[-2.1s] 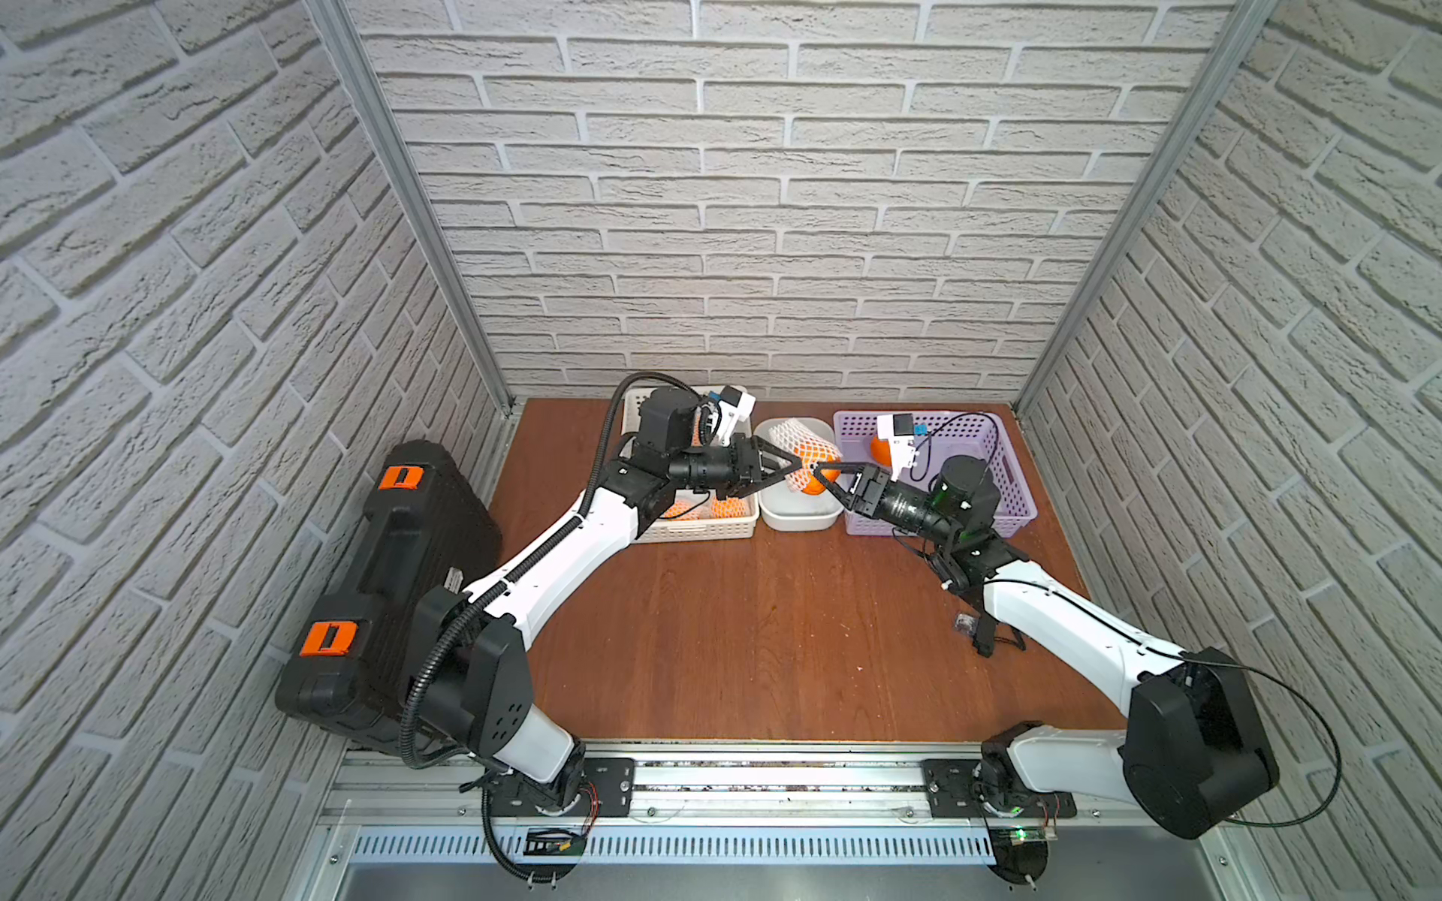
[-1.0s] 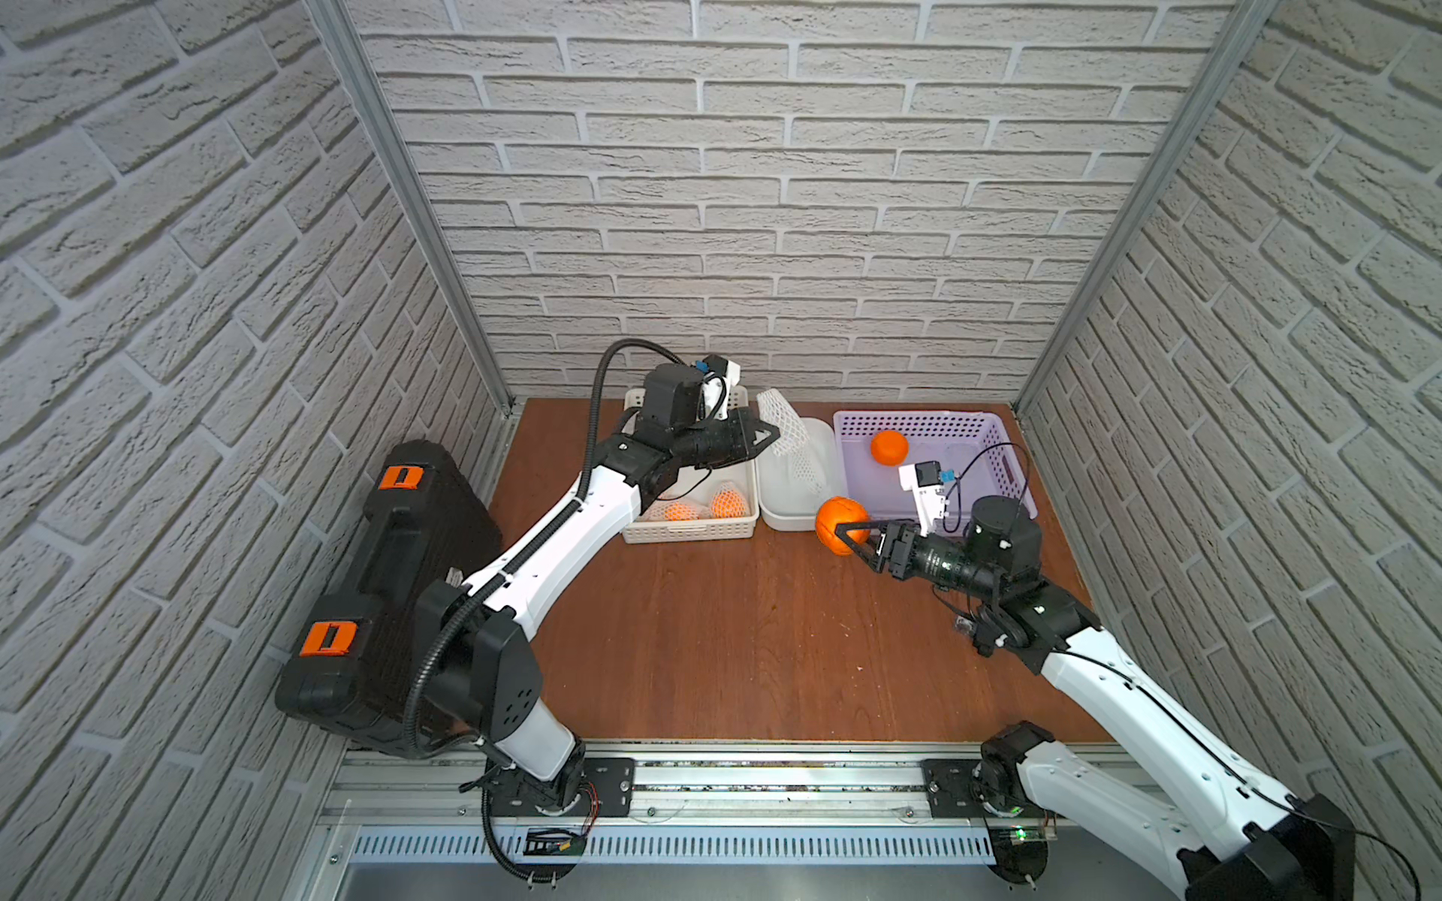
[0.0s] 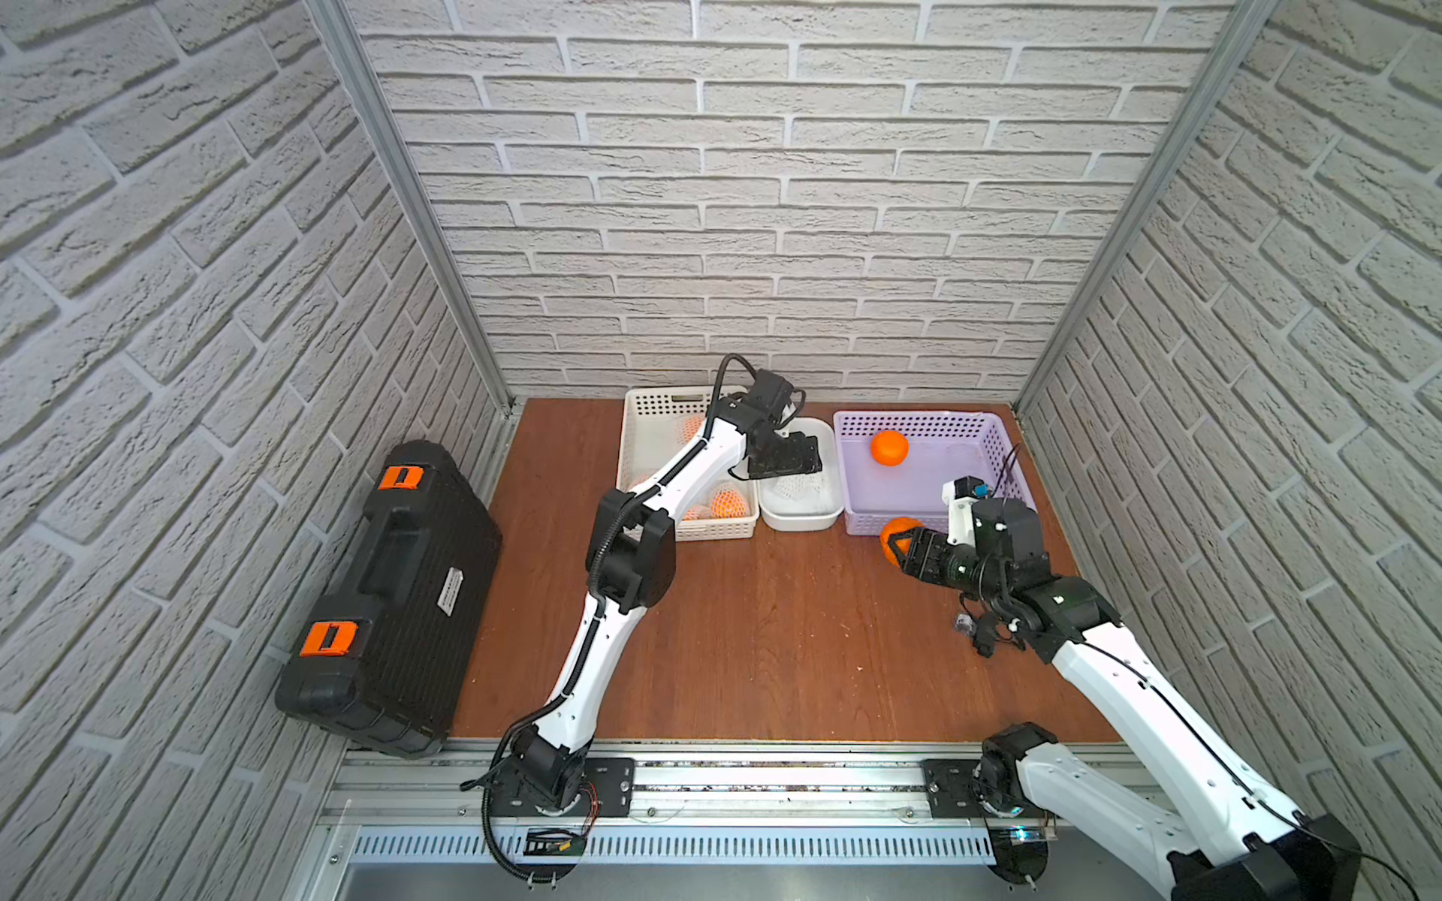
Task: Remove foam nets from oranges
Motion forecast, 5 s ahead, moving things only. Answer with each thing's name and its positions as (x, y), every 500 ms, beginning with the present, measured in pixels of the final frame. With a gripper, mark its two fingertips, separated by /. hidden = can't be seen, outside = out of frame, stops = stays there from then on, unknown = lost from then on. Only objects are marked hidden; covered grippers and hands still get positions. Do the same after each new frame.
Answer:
orange: (904, 541) (910, 511) (909, 507) (907, 503) (899, 489) (878, 469) (866, 459) stops
robot's left gripper: (782, 473)/(822, 468) (787, 480)/(829, 478) (790, 481)/(831, 473) (769, 468)/(812, 466) (795, 419)/(848, 418) (656, 483)/(714, 473) (632, 495)/(685, 474) (623, 494)/(662, 461) (648, 495)/(682, 458) (684, 461)/(699, 416) (694, 450)/(704, 408)
robot's right gripper: (892, 540)/(923, 548) (899, 509)/(930, 521) (903, 497)/(935, 510) (905, 495)/(935, 508) (888, 483)/(916, 498) (863, 459)/(885, 476) (867, 449)/(893, 475) (902, 395)/(927, 425) (847, 433)/(876, 441) (793, 494)/(827, 491) (777, 494)/(812, 487)

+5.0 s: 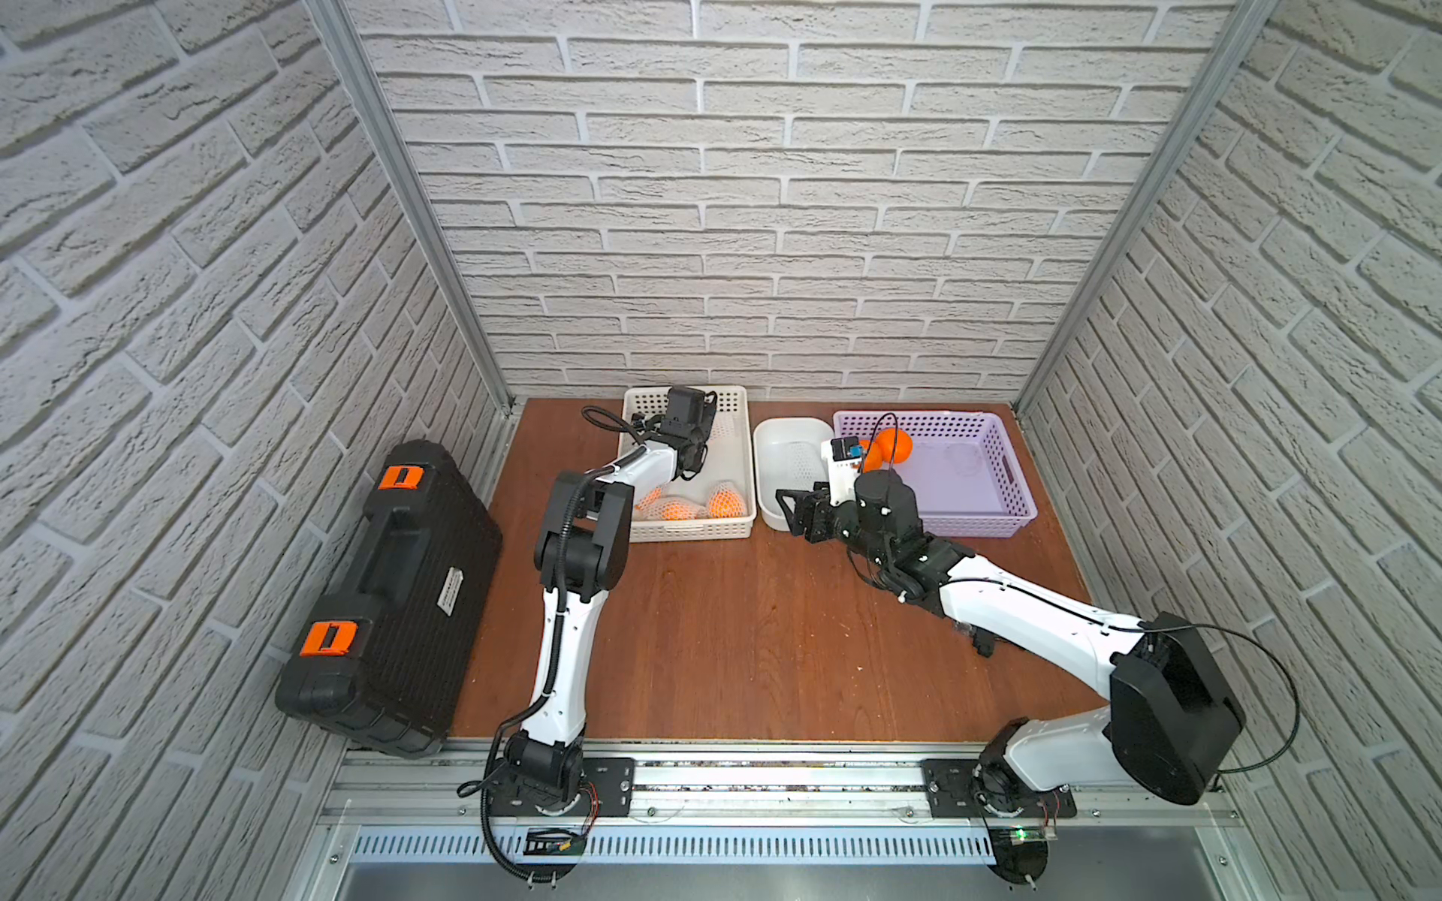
white foam net: hidden hidden (705, 426) hidden hidden hidden hidden (705, 426) (709, 430) (719, 437) (737, 447)
robot's left gripper: (694, 450)/(704, 408) (696, 440)/(705, 399) (700, 435)/(710, 394) (701, 438)/(712, 398) (700, 442)/(713, 406) (698, 436)/(707, 411) (695, 430)/(702, 414) (693, 429)/(697, 420) (693, 427)/(696, 420) (691, 448)/(694, 440) (713, 447)/(716, 440)
robot's right gripper: (777, 494)/(812, 487) (773, 496)/(808, 489) (774, 495)/(808, 488) (775, 495)/(810, 488) (777, 497)/(812, 490) (778, 497)/(813, 490) (778, 497)/(813, 490) (779, 499)/(814, 493) (781, 498)/(813, 493) (785, 485)/(798, 486) (765, 485)/(766, 485)

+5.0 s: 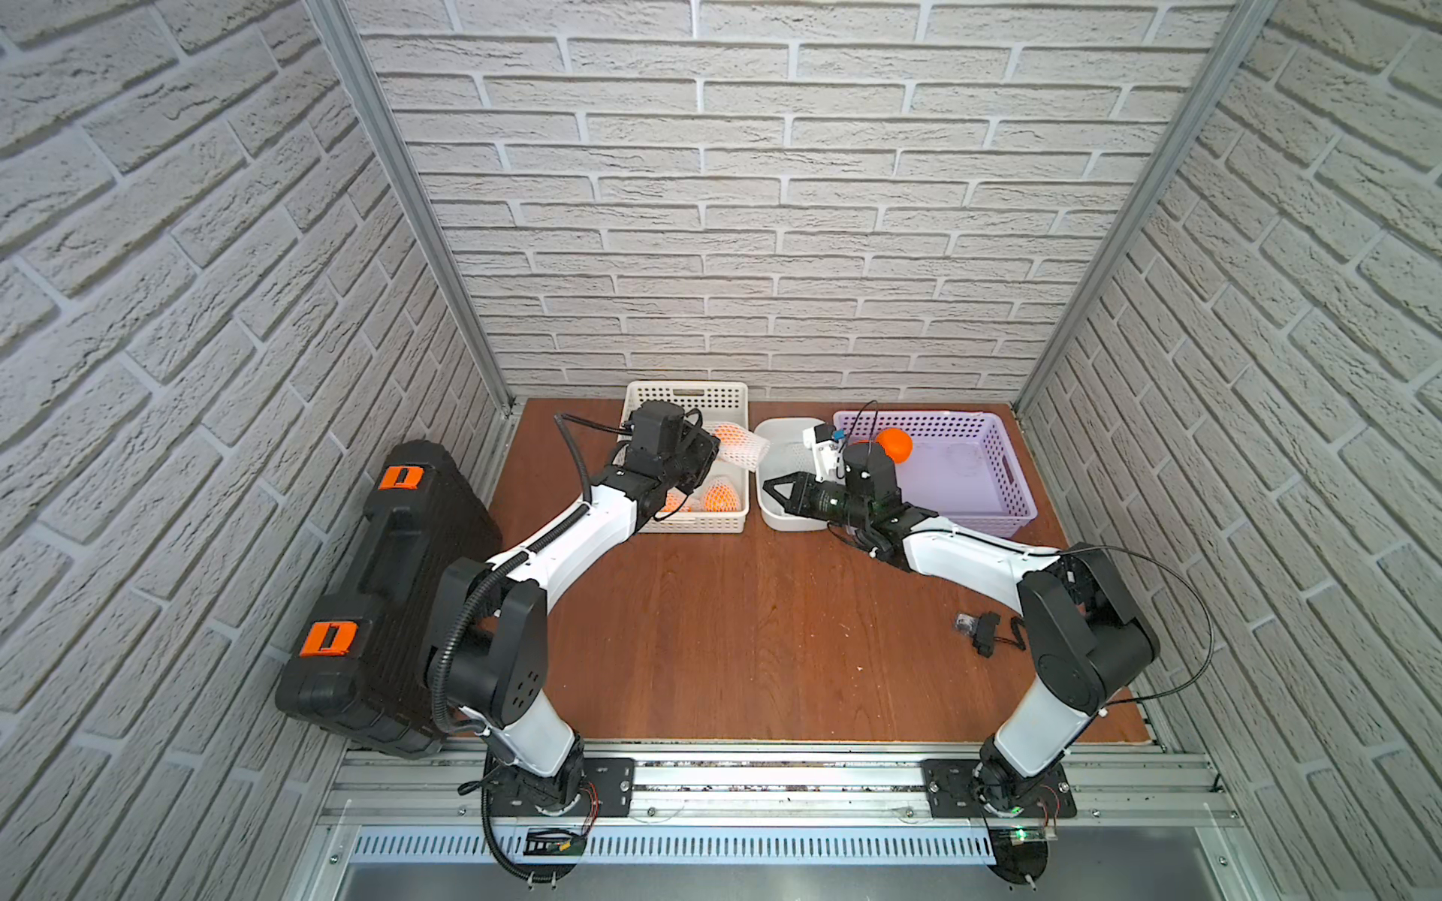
orange: (728, 441) (734, 457) (748, 463) (757, 464) (762, 466) (762, 468) (762, 469) (766, 472) (771, 469) stops
white foam net: (737, 446) (742, 460) (756, 467) (765, 470) (775, 472) (788, 473) (796, 471) (796, 474) (793, 470) (791, 464) (780, 466)
robot's left gripper: (712, 447)/(716, 440) (718, 460)/(722, 453) (731, 469)/(735, 461) (741, 469)/(745, 461) (763, 471)/(767, 464) (788, 471)/(792, 464) (793, 468)/(798, 461) (780, 464)/(800, 441) (750, 471)/(786, 441) (733, 471)/(772, 442) (742, 457)/(749, 451)
robot's right gripper: (765, 485)/(766, 485) (775, 483)/(777, 483) (775, 484)/(777, 484) (773, 485)/(777, 486) (768, 473)/(782, 480) (776, 462)/(785, 471) (780, 457)/(780, 463) (783, 457)/(783, 462) (785, 458)/(785, 464) (788, 457)/(788, 462) (793, 467)/(795, 472)

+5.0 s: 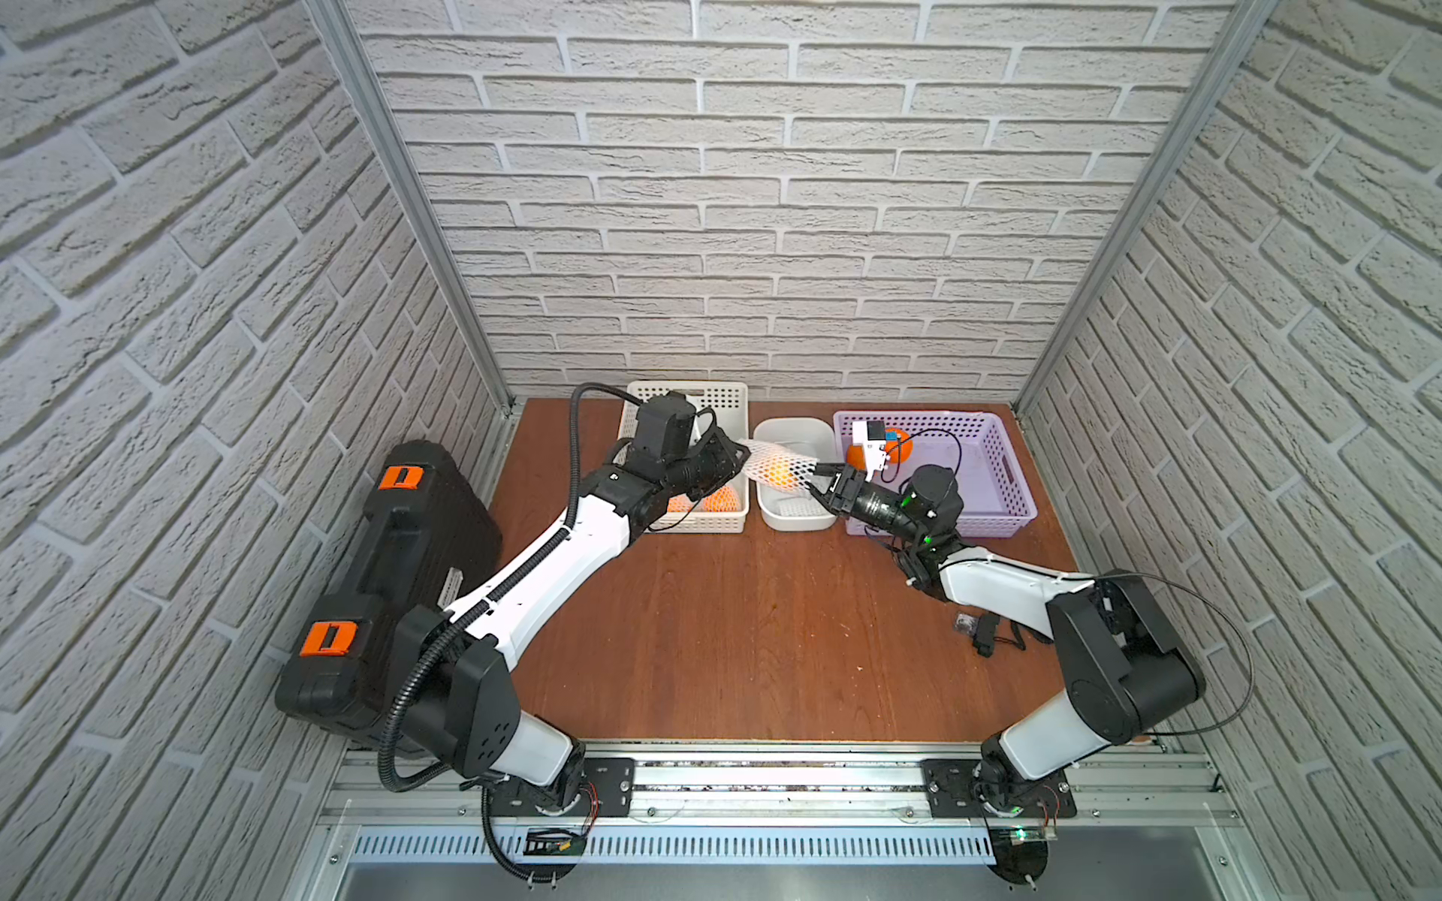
orange: (780, 471) (793, 489) (845, 487) (910, 464) (894, 484) (890, 498) stops
white foam net: (780, 466) (746, 471) (710, 469) (728, 475) (775, 466) (820, 441) (800, 464) stops
robot's left gripper: (742, 456)/(747, 452) (708, 456)/(709, 455) (675, 456)/(676, 454) (700, 453)/(702, 452) (752, 440)/(754, 440) (810, 414)/(812, 414) (800, 438)/(801, 437) (786, 443)/(793, 444) (771, 443)/(809, 459) (778, 402)/(823, 418) (687, 387)/(741, 373)
robot's right gripper: (793, 467)/(796, 472) (803, 488)/(808, 492) (853, 484)/(863, 490) (911, 457)/(926, 471) (919, 437)/(944, 459) (937, 474)/(960, 495) (936, 489)/(961, 508) (930, 495)/(956, 513) (926, 498)/(952, 516) (931, 498)/(957, 515) (919, 504)/(944, 519)

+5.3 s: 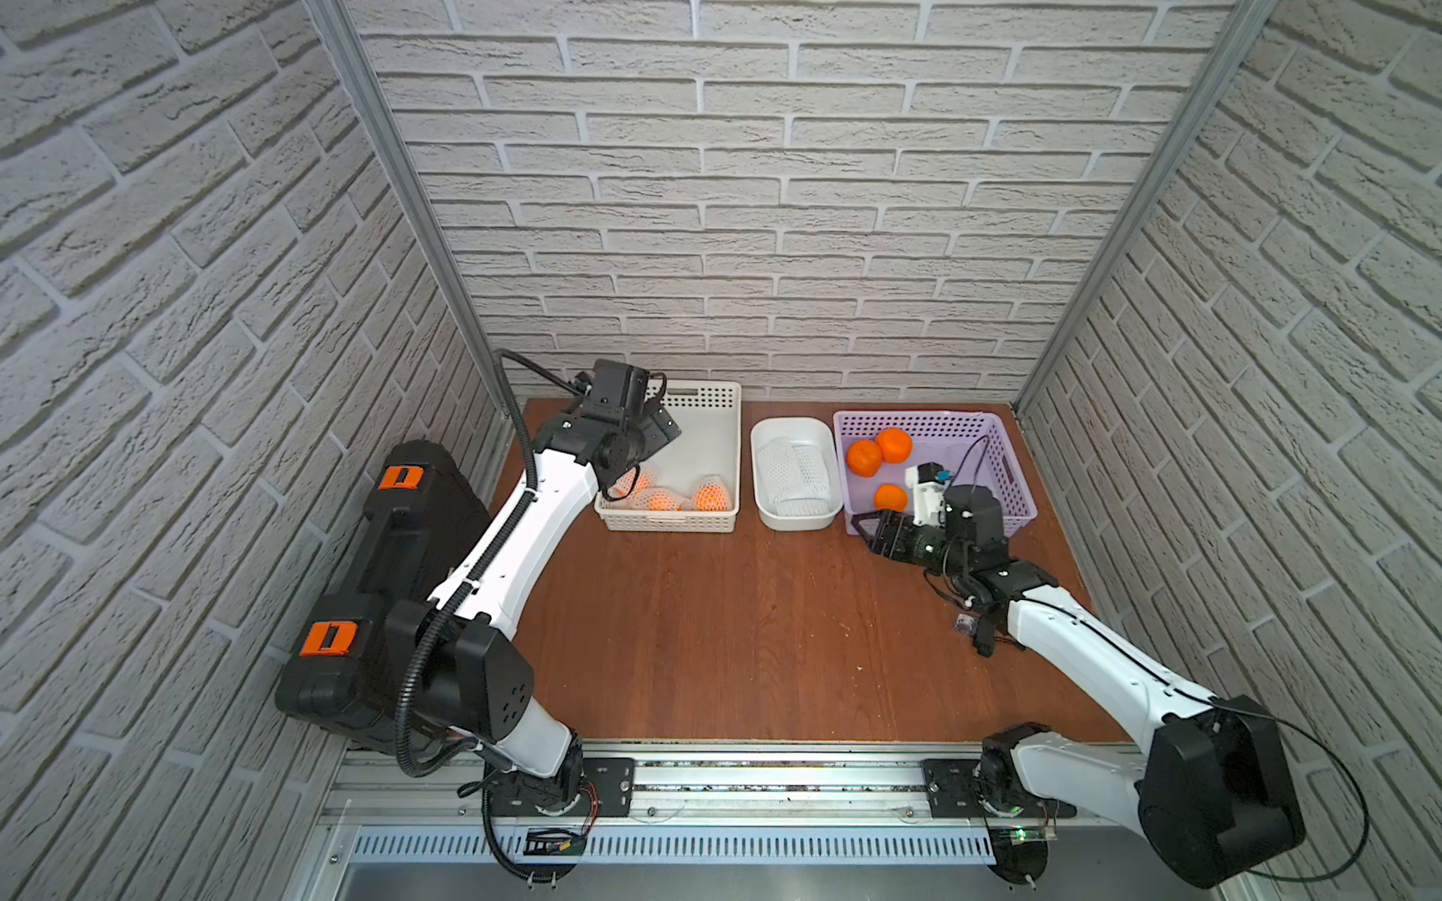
orange in white foam net: (662, 500) (662, 500) (662, 500) (664, 501) (667, 502) (671, 495) (675, 496) (680, 499) (684, 495) (686, 488) (686, 473)
robot's left gripper: (617, 460)/(663, 425) (632, 498)/(671, 464) (647, 493)/(674, 458) (655, 505)/(678, 470) (655, 510)/(675, 477) (662, 494)/(683, 465) (657, 509)/(683, 479) (662, 510)/(685, 483) (672, 503)/(696, 475) (676, 498)/(694, 481) (670, 469)/(687, 451)
robot's right gripper: (853, 520)/(879, 527) (786, 549)/(811, 540) stops

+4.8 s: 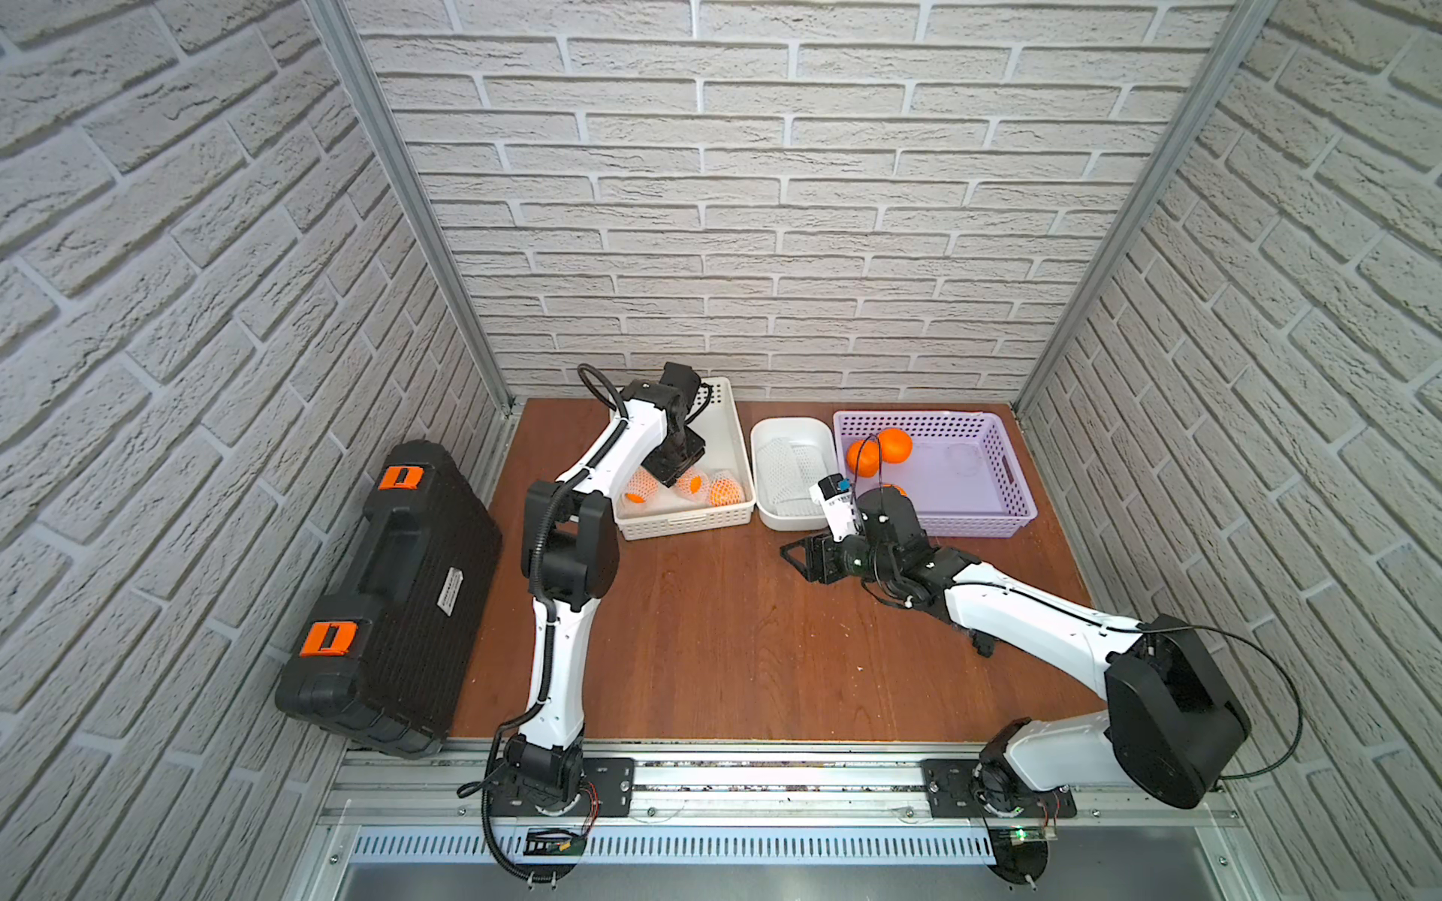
orange in white foam net: (687, 484) (703, 482) (723, 504) (723, 512) (721, 517) (721, 522) (722, 524) (723, 523) stops
robot's left gripper: (672, 482)/(689, 465) (680, 480)/(695, 458) (700, 514)/(711, 489) (703, 517)/(714, 492) (703, 525)/(715, 499) (704, 527)/(716, 502) (707, 529)/(718, 504) (715, 532)/(727, 507) (713, 533)/(729, 503) (710, 529)/(735, 481) (715, 512)/(728, 486)
robot's right gripper: (781, 552)/(804, 544) (782, 538)/(801, 534) (730, 535)/(743, 522) (725, 544)/(735, 530) (728, 536)/(742, 517) (729, 533)/(740, 518) (720, 541)/(736, 518) (716, 539)/(739, 507) (718, 534)/(736, 509) stops

